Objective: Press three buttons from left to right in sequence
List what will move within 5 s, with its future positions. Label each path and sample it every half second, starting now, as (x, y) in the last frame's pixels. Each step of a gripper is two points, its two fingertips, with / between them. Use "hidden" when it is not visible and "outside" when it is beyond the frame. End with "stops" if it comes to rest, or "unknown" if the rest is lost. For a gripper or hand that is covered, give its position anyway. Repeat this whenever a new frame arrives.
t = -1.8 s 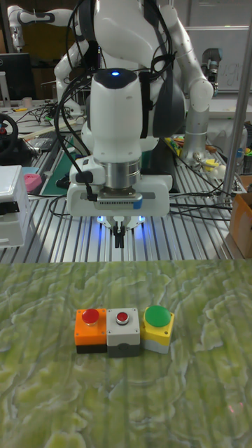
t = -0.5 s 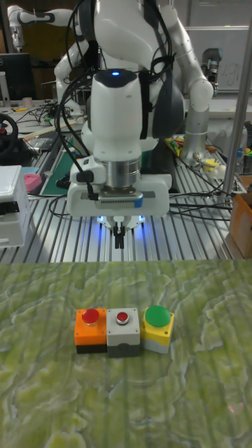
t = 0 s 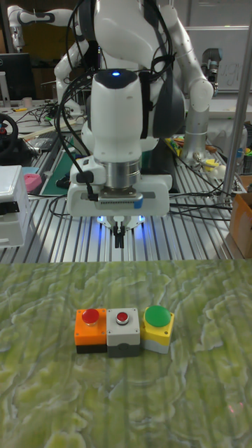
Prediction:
robot gripper: (117, 247)/(122, 247) (116, 247)/(121, 247) (116, 247)/(121, 247) (115, 247)/(120, 247) (114, 246)/(119, 247) (110, 250)/(115, 251) (99, 264)/(104, 264) (81, 289)/(86, 289) (75, 304)/(80, 304) (76, 310)/(81, 309) (83, 310)/(87, 309)

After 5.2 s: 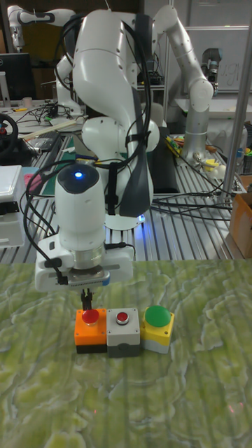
robot gripper: (85, 310)/(89, 309) (86, 311)/(91, 310) (87, 309)/(94, 309) (87, 306)/(100, 305) (86, 303)/(105, 302) (86, 299)/(110, 298) (86, 296)/(115, 295) (86, 293)/(121, 291) (86, 289)/(126, 288) (85, 297)/(128, 295) (84, 319)/(127, 316)

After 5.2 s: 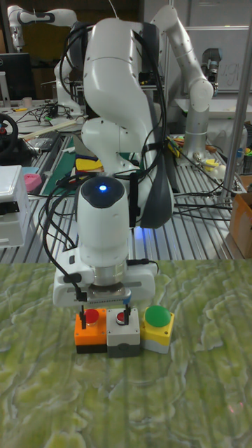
robot gripper: (84, 328)/(126, 324) (82, 324)/(125, 319) (83, 319)/(125, 315) (82, 318)/(124, 314) (80, 319)/(122, 316) (83, 317)/(121, 313) (87, 313)/(119, 310) (91, 309)/(118, 307) (95, 305)/(116, 303) (99, 301)/(115, 300) (103, 297)/(114, 296)

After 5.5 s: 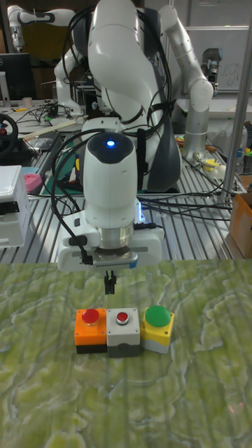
robot gripper: (108, 293)/(112, 293) (127, 288)/(132, 288) (143, 285)/(147, 285) (147, 295)/(152, 295) (148, 301)/(153, 301) (148, 305)/(153, 304) (148, 308)/(153, 307) (148, 307)/(152, 307) (148, 307)/(152, 306) (148, 306)/(152, 305) (153, 306)/(158, 305)

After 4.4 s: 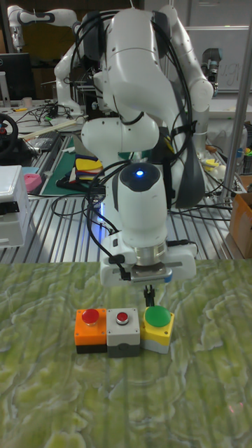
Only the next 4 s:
robot gripper: (148, 306)/(152, 305) (152, 306)/(157, 305) (156, 307)/(161, 307) (156, 314)/(161, 314) (157, 319)/(161, 319) (156, 320)/(161, 319) (151, 306)/(156, 305) (147, 291)/(152, 291) (145, 286)/(150, 285)

